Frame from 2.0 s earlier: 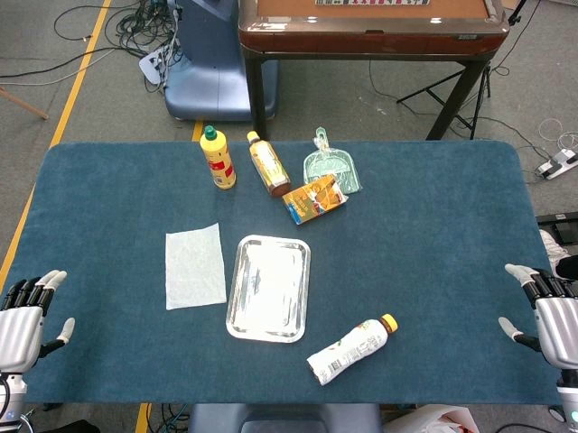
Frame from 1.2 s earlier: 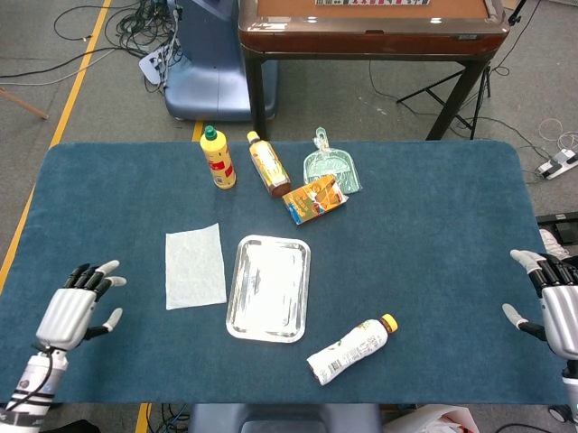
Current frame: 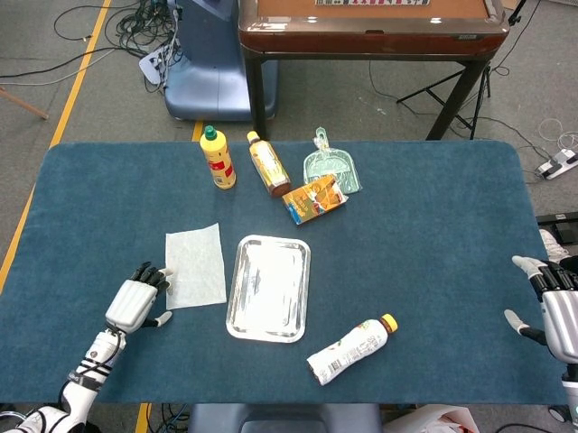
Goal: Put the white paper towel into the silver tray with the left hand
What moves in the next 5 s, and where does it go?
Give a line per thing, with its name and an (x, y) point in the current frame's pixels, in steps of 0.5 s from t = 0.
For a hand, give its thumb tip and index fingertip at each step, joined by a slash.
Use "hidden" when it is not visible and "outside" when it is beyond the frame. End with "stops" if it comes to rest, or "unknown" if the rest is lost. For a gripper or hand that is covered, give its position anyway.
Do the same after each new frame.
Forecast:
white paper towel: (195, 268) (195, 268) (195, 268) (195, 265) (195, 263) (195, 260) (196, 258) (197, 256) (197, 252) (203, 248) (226, 250)
left robot hand: (171, 313)/(171, 290) (175, 311)/(175, 290) (178, 310)/(179, 290) (178, 307)/(178, 286) (175, 304)/(174, 285) (174, 301)/(174, 282) (172, 295)/(172, 282) (172, 288)/(172, 283) (172, 283)/(171, 281) (187, 281)/(185, 277) (223, 279)/(222, 275)
right robot hand: (506, 311)/(513, 258) (509, 312)/(517, 260) (513, 314)/(522, 261) stops

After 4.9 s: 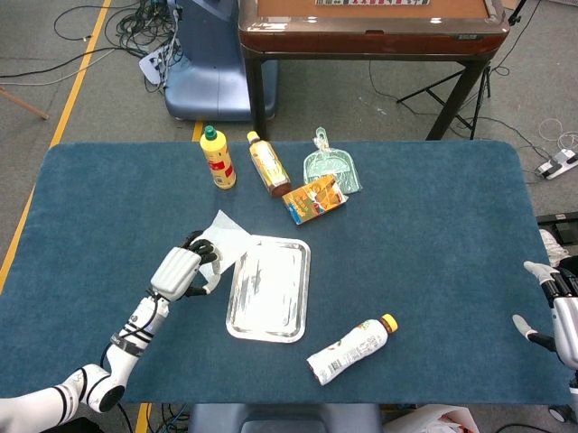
white paper towel: (221, 246) (257, 275) (270, 285) stops
left robot hand: (218, 276)/(217, 272) (255, 300)/(255, 295) (253, 312)/(256, 310) (249, 316)/(251, 314) (249, 316)/(251, 313) (252, 315)/(254, 311) (252, 315)/(256, 307) (253, 318)/(264, 298) (243, 315)/(258, 280) (211, 302)/(221, 258) (144, 285)/(140, 238)
right robot hand: (514, 316)/(525, 262) (517, 318)/(527, 264) (519, 319)/(530, 266) (517, 319)/(528, 266) (516, 319)/(527, 266) (518, 319)/(530, 267) (518, 319)/(529, 267) (517, 319)/(529, 267) (519, 320)/(530, 267) (514, 319)/(523, 266) (499, 314)/(503, 262)

